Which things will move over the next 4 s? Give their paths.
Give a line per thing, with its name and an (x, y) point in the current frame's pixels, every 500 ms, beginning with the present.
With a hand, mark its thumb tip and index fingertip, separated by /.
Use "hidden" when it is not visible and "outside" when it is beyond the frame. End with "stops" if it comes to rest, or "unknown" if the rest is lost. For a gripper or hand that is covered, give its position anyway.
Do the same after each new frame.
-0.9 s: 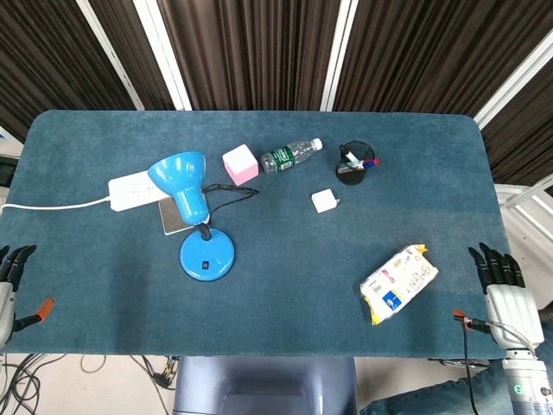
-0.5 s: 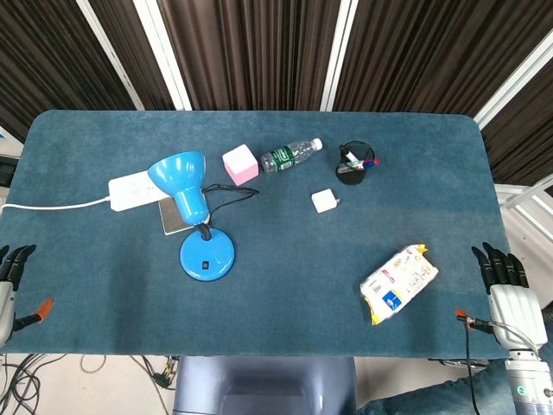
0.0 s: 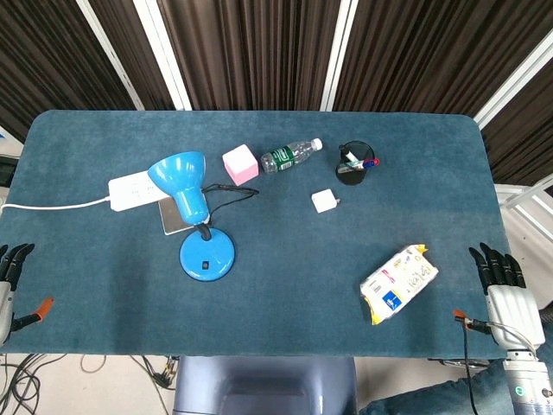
left robot hand: (51, 298)/(33, 245) (104, 300)/(107, 257) (150, 298)/(166, 263) (177, 293)/(192, 260) (184, 294)/(202, 263) (188, 296)/(205, 264) (188, 296)/(206, 265) (187, 295)/(205, 264) (125, 269)/(126, 223)

